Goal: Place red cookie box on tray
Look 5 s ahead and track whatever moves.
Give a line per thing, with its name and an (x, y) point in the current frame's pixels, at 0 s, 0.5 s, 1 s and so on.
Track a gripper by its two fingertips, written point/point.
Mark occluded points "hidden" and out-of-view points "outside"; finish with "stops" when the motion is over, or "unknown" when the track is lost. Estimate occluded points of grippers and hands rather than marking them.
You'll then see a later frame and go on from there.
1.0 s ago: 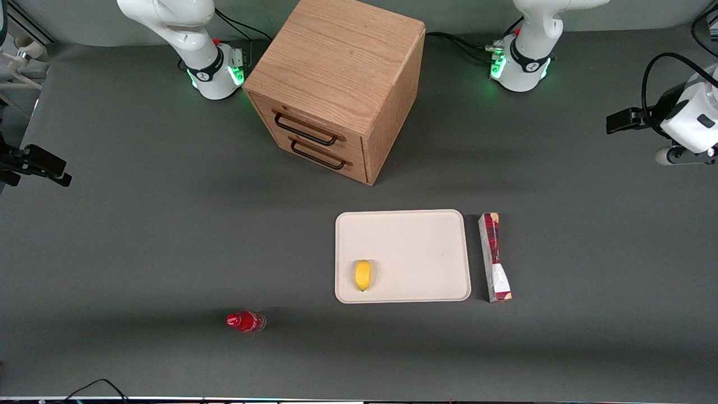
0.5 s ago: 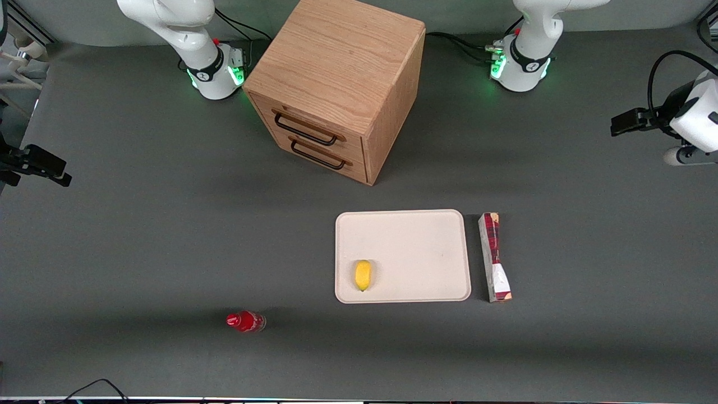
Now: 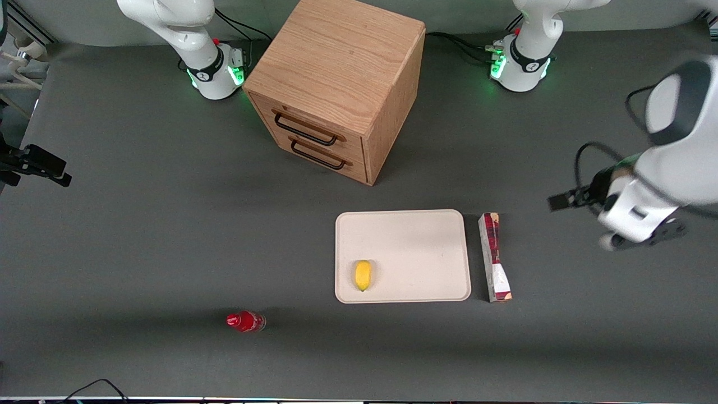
red cookie box: (495, 257) (495, 257) (495, 257) (495, 258) (517, 256) (489, 247) (469, 247) (457, 250) stops
gripper: (556, 200)/(596, 191) (495, 254)/(527, 243) (478, 259)/(504, 252) (490, 256)/(494, 255) (510, 254)/(513, 253) (488, 244)/(491, 243) (456, 251)/(459, 250) (444, 249)/(461, 245) (466, 250)/(497, 239) (537, 218)/(576, 205) (615, 148)/(662, 141)

